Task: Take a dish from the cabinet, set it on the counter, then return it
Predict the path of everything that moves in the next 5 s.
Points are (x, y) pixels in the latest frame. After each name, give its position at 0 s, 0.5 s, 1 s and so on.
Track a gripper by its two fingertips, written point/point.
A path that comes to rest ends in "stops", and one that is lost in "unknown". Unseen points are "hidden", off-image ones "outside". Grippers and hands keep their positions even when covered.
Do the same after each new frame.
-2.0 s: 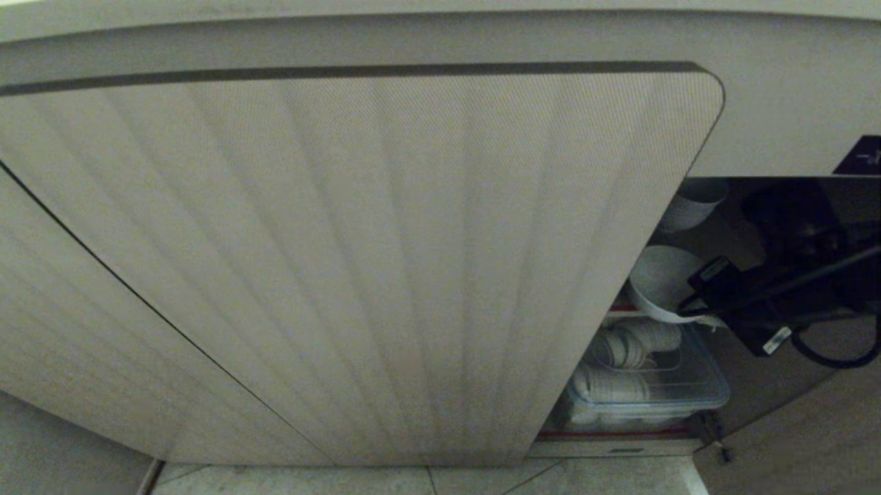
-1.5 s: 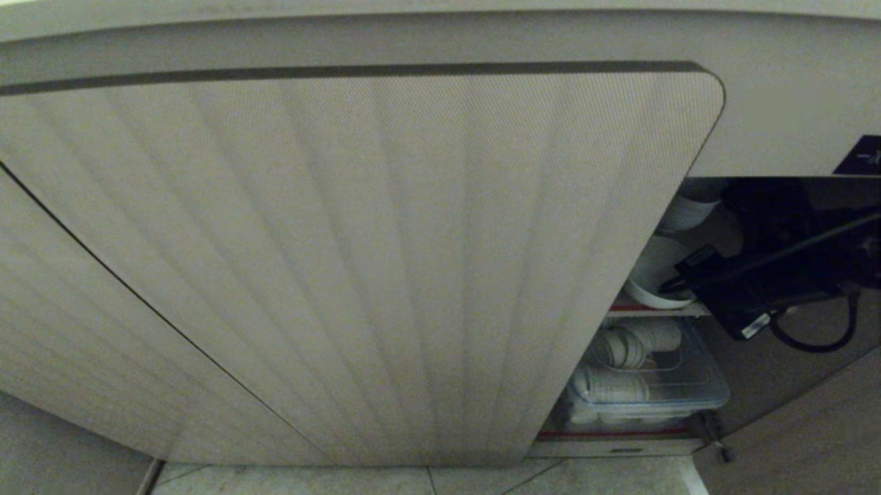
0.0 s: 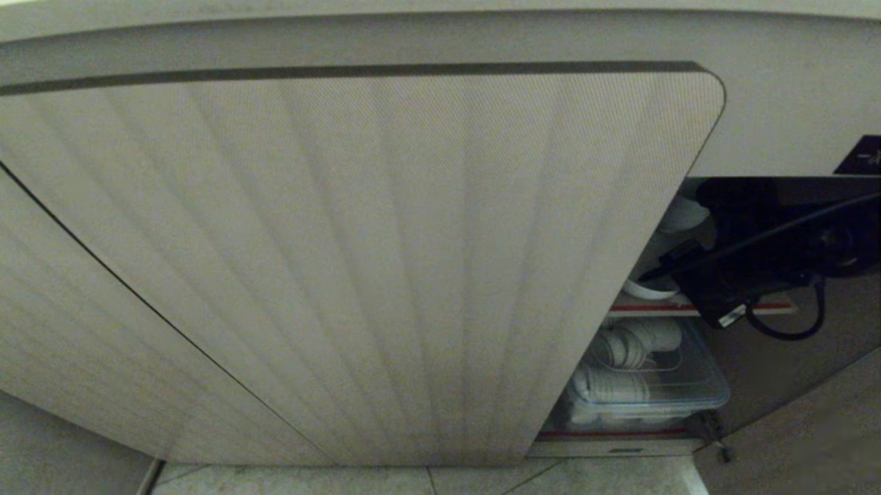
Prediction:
robot's right gripper: (655, 288)/(659, 293) (652, 286)/(656, 291) (649, 283)/(653, 289) (648, 284)/(651, 289) (645, 281)/(649, 286) (636, 270)/(658, 300) (632, 262)/(665, 306) (629, 261)/(667, 309) (630, 254)/(673, 302) (633, 247)/(680, 292) (638, 251)/(689, 295)

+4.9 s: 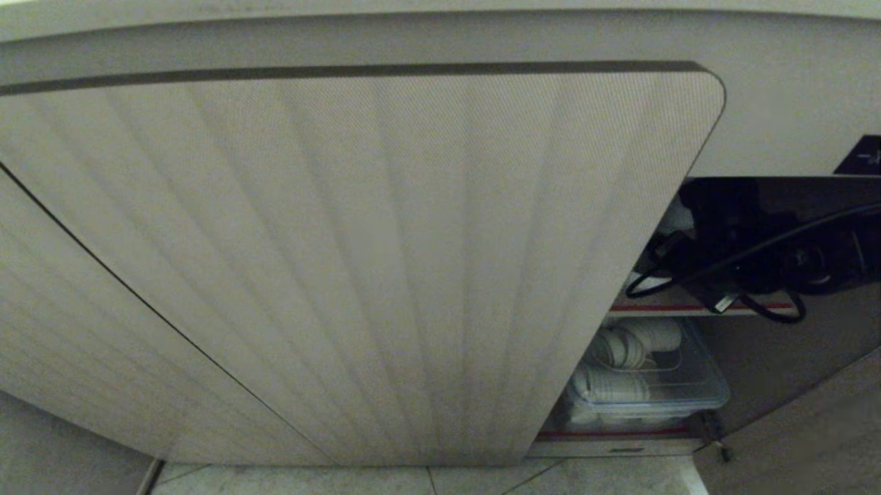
robot's right gripper: (637, 250)/(687, 294) (641, 249)/(695, 289) (647, 246)/(705, 282) (655, 261)/(719, 295) (665, 265)/(732, 295) (675, 271)/(745, 299) (686, 276)/(760, 302) (690, 274)/(768, 292) (692, 280)/(773, 294) (694, 283)/(775, 296) (717, 287)/(752, 293)

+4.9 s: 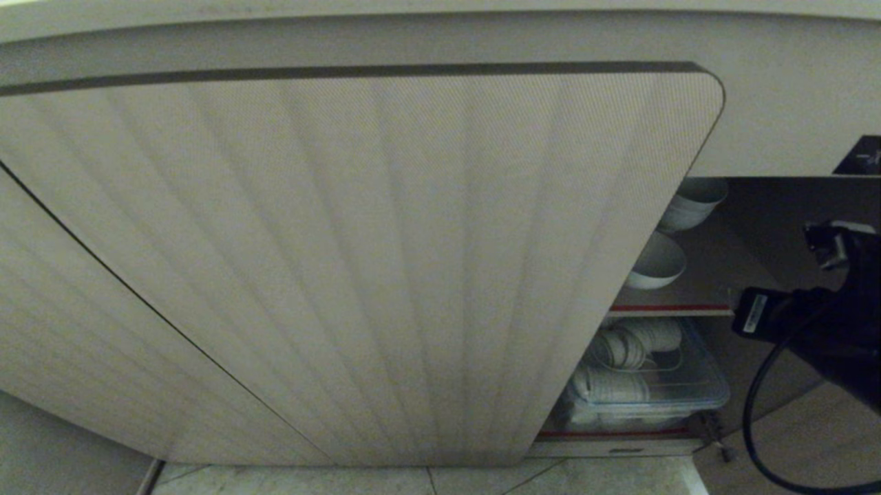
robot's right gripper: (711, 286)/(758, 293) (730, 290)/(733, 290) (738, 294)/(741, 294) (760, 330)/(764, 330) (788, 401)/(791, 401) (810, 457)/(813, 457) outside outside outside outside outside

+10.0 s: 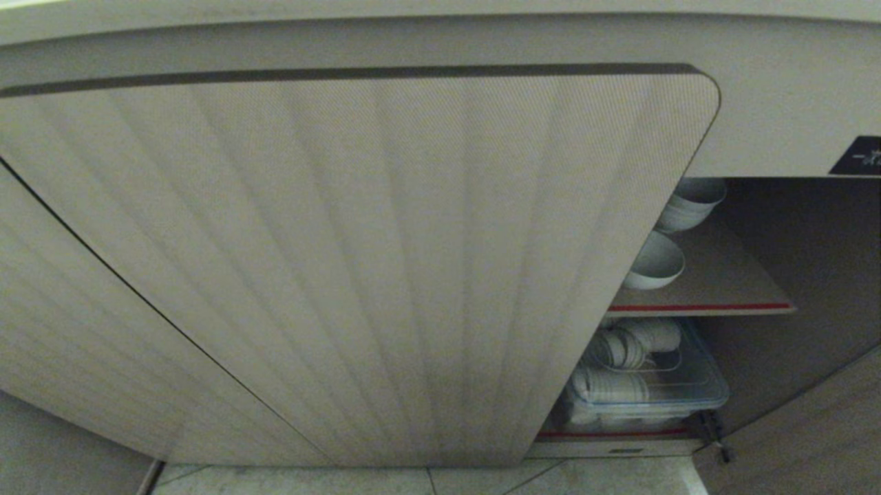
white bowl: (652, 260) (652, 260) (630, 229) (608, 197) (596, 175) (595, 169) (595, 169) (594, 169) (581, 169) (545, 169) (542, 169)

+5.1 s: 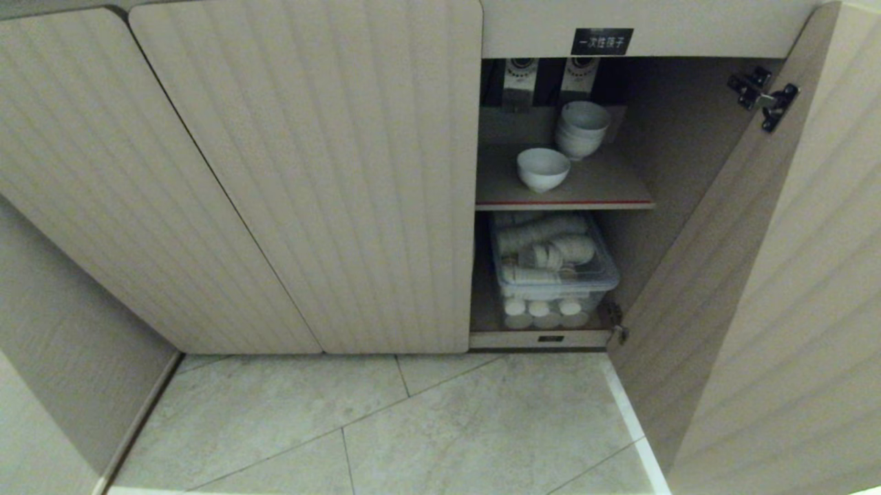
white bowl: (542, 169) (542, 169) (542, 169) (542, 169) (542, 169) (542, 169) (538, 158) (534, 151) stops

